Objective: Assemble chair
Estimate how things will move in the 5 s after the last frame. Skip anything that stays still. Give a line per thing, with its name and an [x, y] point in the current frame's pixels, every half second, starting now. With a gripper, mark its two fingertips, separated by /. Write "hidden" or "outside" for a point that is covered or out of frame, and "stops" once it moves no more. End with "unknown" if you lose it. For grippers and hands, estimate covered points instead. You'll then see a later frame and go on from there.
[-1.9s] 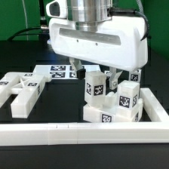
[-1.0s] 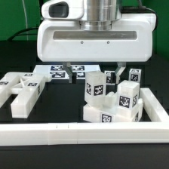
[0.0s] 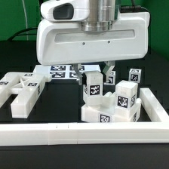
gripper: [85, 83]/[100, 82] [86, 83]/[100, 84] [89, 82]/[100, 86] [89, 81]/[102, 87] [80, 81]/[110, 86] [77, 83]/[110, 83] [76, 86]/[108, 81] [80, 86]/[100, 81] [84, 85]/[97, 83] [84, 84]/[99, 85] [87, 84]/[100, 87]

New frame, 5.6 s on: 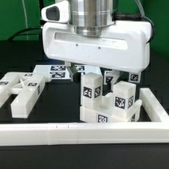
white chair leg: [92, 91] [92, 91] [92, 91] [91, 92] [90, 92] stops
gripper: [79, 82]/[108, 88] [74, 85]/[107, 85] [72, 88]/[102, 82] [75, 89]/[97, 82] [79, 87]/[92, 84] [79, 86]/[94, 86] [85, 85]/[98, 88] [80, 83]/[103, 89] [74, 85]/[107, 87] [71, 87]/[102, 83] [72, 89]/[97, 81]

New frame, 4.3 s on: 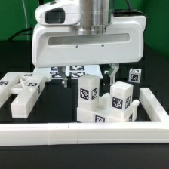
white chair leg: [88, 92] [88, 92] [88, 93] [87, 93] [86, 93] stops
white chair seat with attached leg: [109, 109] [109, 109] [108, 109] [107, 109] [105, 110] stops
gripper: [71, 86]/[104, 84] [71, 88]/[99, 82] [73, 88]/[96, 80] [79, 86]/[90, 83] [77, 85]/[91, 84] [79, 84]/[93, 86] [81, 83]/[94, 86] [67, 84]/[100, 86] [65, 86]/[98, 83] [66, 88]/[95, 82] [70, 88]/[89, 82]

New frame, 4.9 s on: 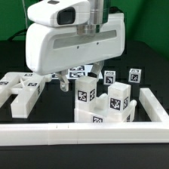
white chair leg: [86, 94] [85, 95] [83, 96] [81, 95] [82, 96] [82, 96] [82, 96] [82, 95] [82, 94] [82, 93] [82, 92]
white chair seat with attached leg: [106, 110] [104, 111] [102, 111] [101, 110] [102, 111] [102, 111] [102, 111] [102, 110] [102, 110] stops
gripper: [67, 89]/[91, 82] [74, 87]/[86, 84] [74, 85]/[89, 85] [77, 84]/[92, 86] [70, 83]/[98, 86] [65, 86]/[98, 83] [66, 88]/[93, 81] [67, 89]/[89, 80] [73, 86]/[83, 82] [71, 84]/[84, 80] [69, 82]/[91, 77]

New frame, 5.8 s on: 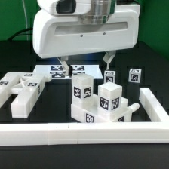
white chair leg: [82, 92] [82, 92] [82, 92] [82, 92] [82, 92] [82, 92] [82, 92] [82, 92] [82, 92] [78, 90] [74, 87]
white chair seat with attached leg: [103, 109] [103, 109] [103, 109] [103, 109] [103, 109] [103, 109] [103, 109] [103, 108] [102, 108] [98, 105] [95, 102]
gripper: [71, 74]/[100, 70] [71, 74]/[100, 70] [66, 72]/[98, 72] [67, 70]/[98, 75] [73, 71]/[96, 82] [84, 80]/[108, 90] [85, 82]/[110, 93] [81, 89]/[105, 101] [83, 94]/[105, 105] [90, 98]/[99, 103] [91, 92]/[100, 96]

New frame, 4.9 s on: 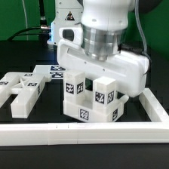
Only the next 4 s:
white chair leg: [74, 87] [74, 84] [74, 81] [75, 81] [76, 82] [75, 83] [74, 84] [72, 85] [67, 90]
white chair seat with attached leg: [95, 103] [95, 97] [96, 92] [96, 88] [96, 86] [94, 85] [93, 85] [90, 84] [84, 84]
gripper: [90, 96]/[99, 100] [87, 76]/[98, 78] [83, 75]/[94, 77] [81, 74]/[93, 75] [79, 71]/[90, 71] [78, 70]/[89, 69] [75, 68]/[86, 68] [74, 67]/[85, 67] [68, 64]/[79, 64]

